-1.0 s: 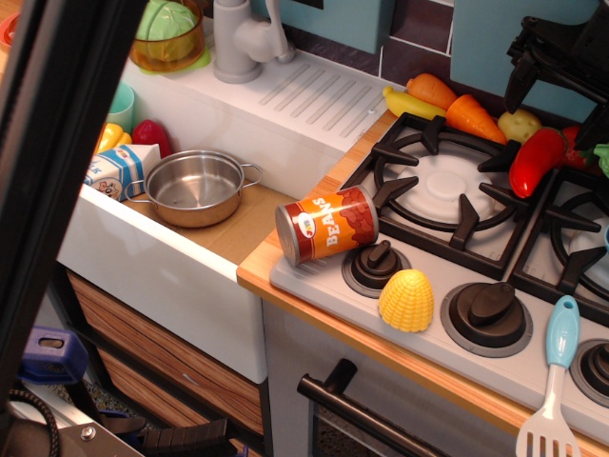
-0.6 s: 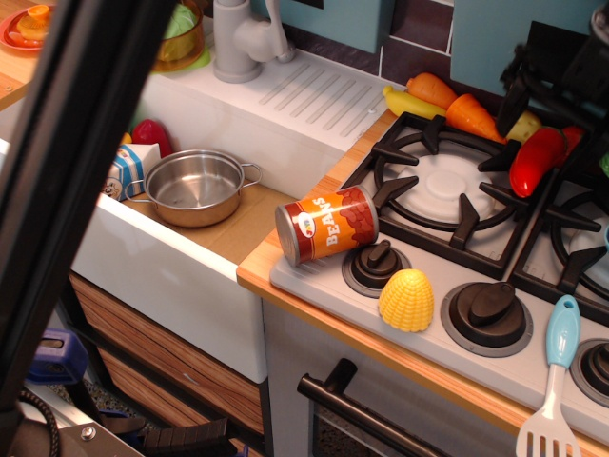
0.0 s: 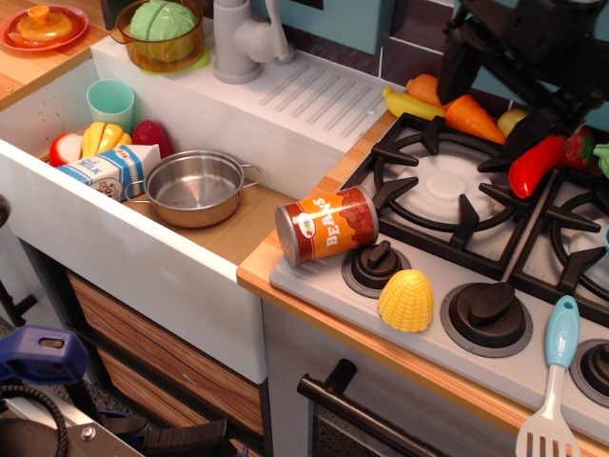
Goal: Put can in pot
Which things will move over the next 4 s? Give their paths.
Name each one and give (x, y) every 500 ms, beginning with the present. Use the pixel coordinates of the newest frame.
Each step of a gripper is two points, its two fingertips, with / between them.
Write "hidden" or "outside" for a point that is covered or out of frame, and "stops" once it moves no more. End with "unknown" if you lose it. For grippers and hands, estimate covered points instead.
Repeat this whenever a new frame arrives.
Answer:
orange can of beans: (326, 226) (326, 226) (326, 226) (305, 222) (296, 208) (225, 136) (189, 132) (192, 160) (198, 185)
black robot gripper: (443, 102)/(506, 159) (343, 134)/(392, 196) (288, 171)/(327, 233) (288, 199)/(322, 253) (283, 193)/(315, 245) (218, 124)/(241, 170) (187, 120)/(207, 164) (181, 121)/(199, 166) (184, 123)/(200, 167)

